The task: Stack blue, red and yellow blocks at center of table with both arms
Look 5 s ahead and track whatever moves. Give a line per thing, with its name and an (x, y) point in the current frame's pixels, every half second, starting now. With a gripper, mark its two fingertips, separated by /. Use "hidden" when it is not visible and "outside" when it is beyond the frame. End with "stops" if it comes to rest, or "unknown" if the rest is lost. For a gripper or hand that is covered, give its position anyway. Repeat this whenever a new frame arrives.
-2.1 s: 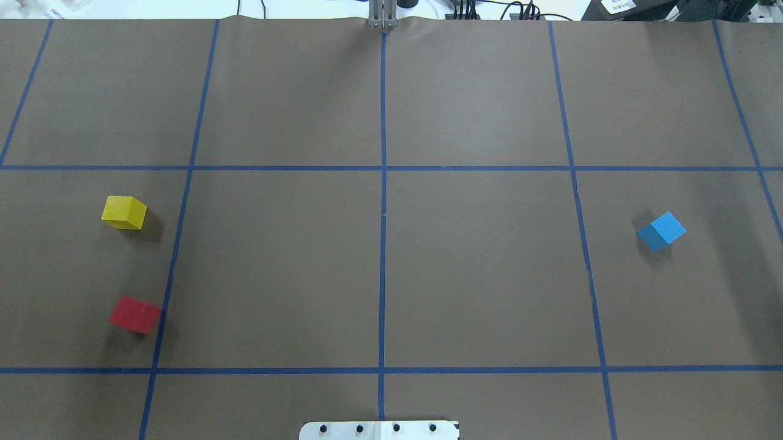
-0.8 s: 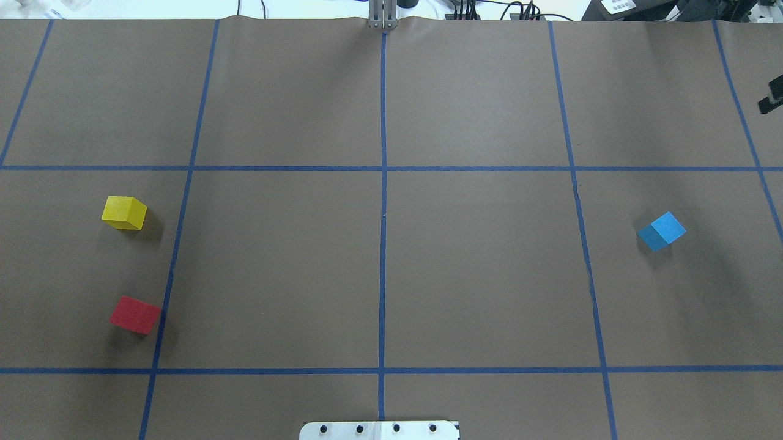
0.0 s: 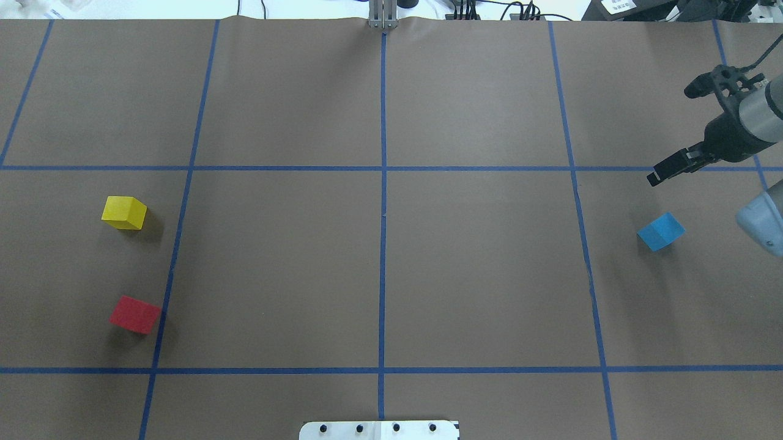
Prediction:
blue block: (661, 231) (661, 231) (661, 231) (661, 231) (662, 223) (647, 212) (558, 185) (469, 159) (406, 161) (391, 189) (389, 202)
robot's right gripper: (652, 179)/(687, 167) (641, 203)/(676, 189) (643, 219)/(676, 202) (643, 232)/(675, 214) (644, 236)/(665, 225) (646, 211)/(665, 202) (577, 144)/(601, 138) (455, 131)/(481, 132) (393, 160)/(419, 161) (377, 194)/(402, 193) (378, 203)/(403, 203)

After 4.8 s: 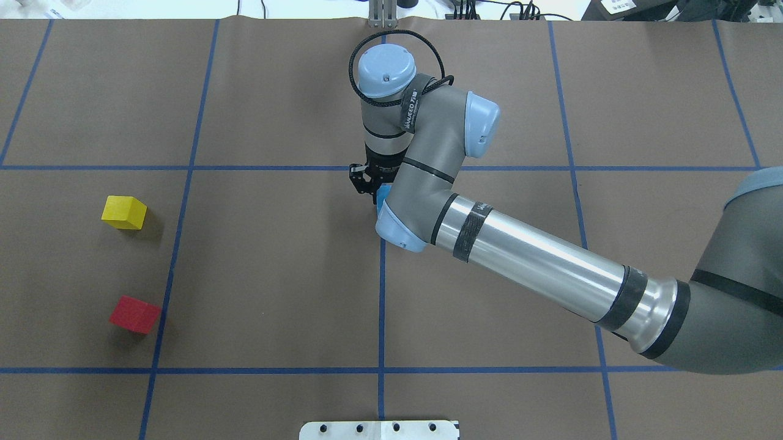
robot's left gripper: outside outside outside outside/(7, 155) (76, 222)/(125, 231) (82, 272)/(127, 286) (91, 291)/(136, 306) (100, 302)/(145, 316) (110, 302)/(153, 316) (118, 304)/(158, 317) (126, 307)/(152, 315)
robot's right gripper: (378, 201)/(403, 201) (367, 198)/(403, 201) (369, 169)/(414, 174) (444, 132)/(490, 138) (529, 127)/(574, 127) (546, 133)/(590, 132) (549, 134)/(593, 133) (551, 136)/(595, 135) (556, 140)/(600, 139) stops

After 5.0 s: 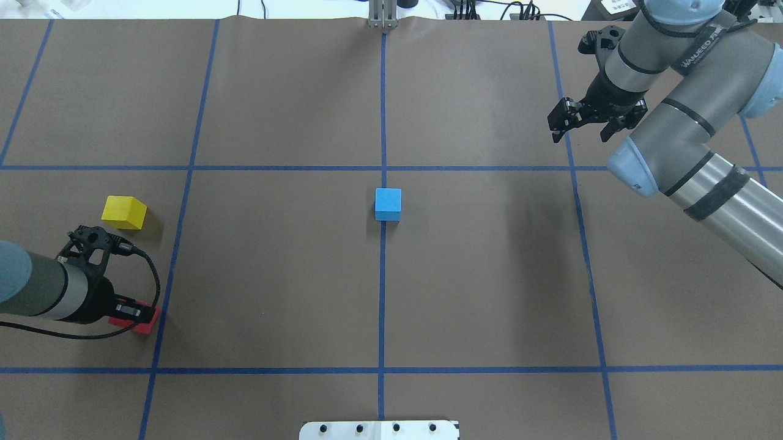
red block: (135, 315) (194, 291) (268, 256) (346, 218) (380, 203) (389, 198) (386, 194) stops
robot's left gripper: (126, 307)/(151, 315) (177, 287)/(205, 294) (260, 245)/(292, 249) (337, 211)/(367, 212) (371, 197)/(399, 198) (376, 195)/(404, 196) (372, 189)/(400, 189) (372, 188)/(399, 188) (374, 188)/(401, 188) (365, 186)/(410, 186) (354, 159)/(403, 156)

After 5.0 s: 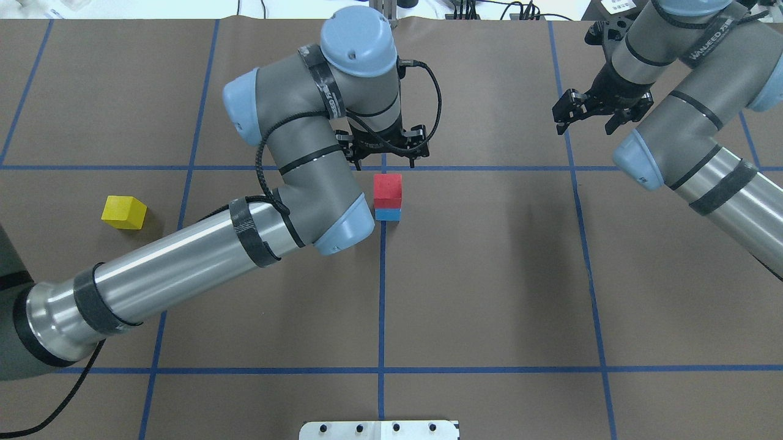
yellow block: (124, 213) hidden hidden (124, 213) (124, 213) (124, 213) (124, 213) (124, 213) (124, 213) (124, 213) (162, 189)
robot's left gripper: (358, 162)/(407, 159) (242, 155)/(292, 150) (125, 180)/(173, 185) (94, 197)/(142, 203) (93, 203)/(140, 208) (97, 204)/(142, 209) (98, 204)/(143, 209) (99, 205)/(144, 210) (100, 207)/(144, 212) (106, 209)/(142, 213) (127, 204)/(153, 207)

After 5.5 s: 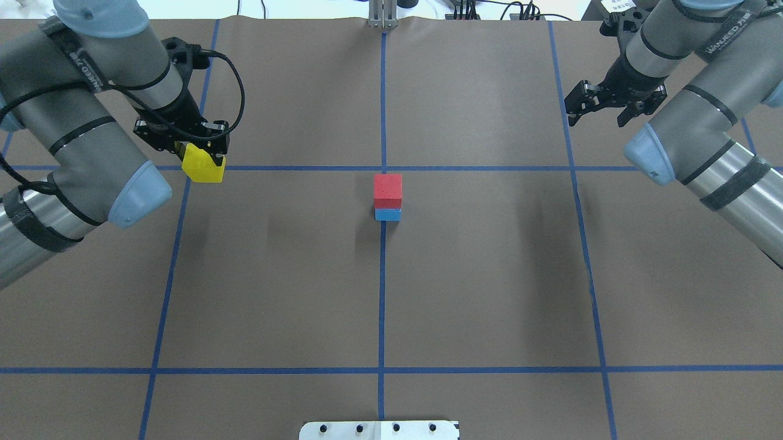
yellow block: (203, 163) (275, 137) (356, 147) (367, 157) (379, 167) (388, 176) stops
robot's left gripper: (191, 161)/(219, 163) (258, 135)/(290, 134) (342, 155)/(374, 156) (367, 166)/(397, 167) (374, 175)/(402, 175) (374, 176)/(402, 177) (372, 176)/(400, 176) (371, 175)/(400, 175) (373, 174)/(401, 174) (368, 172)/(402, 172) (361, 166)/(410, 166)

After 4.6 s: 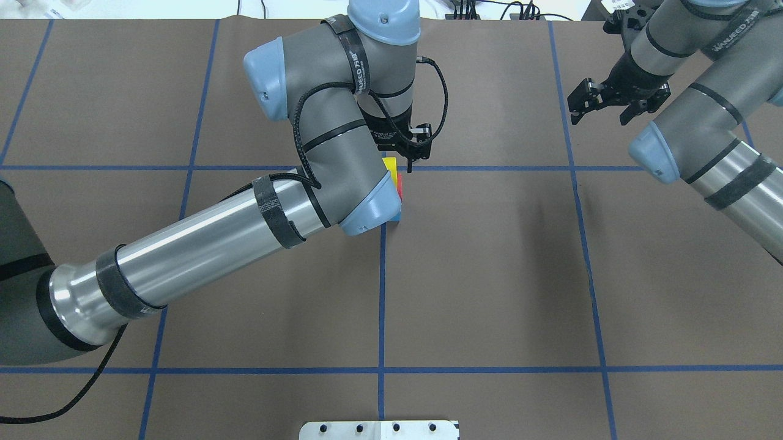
robot's left gripper: (366, 171)/(405, 171) (361, 165)/(410, 165) (283, 144)/(338, 147) (58, 136)/(117, 150) outside outside outside outside stops
robot's right gripper: (574, 122)/(619, 122) (574, 122)/(619, 122) (609, 110)/(654, 107) (726, 128)/(773, 121) (777, 145)/outside outside outside outside outside outside outside

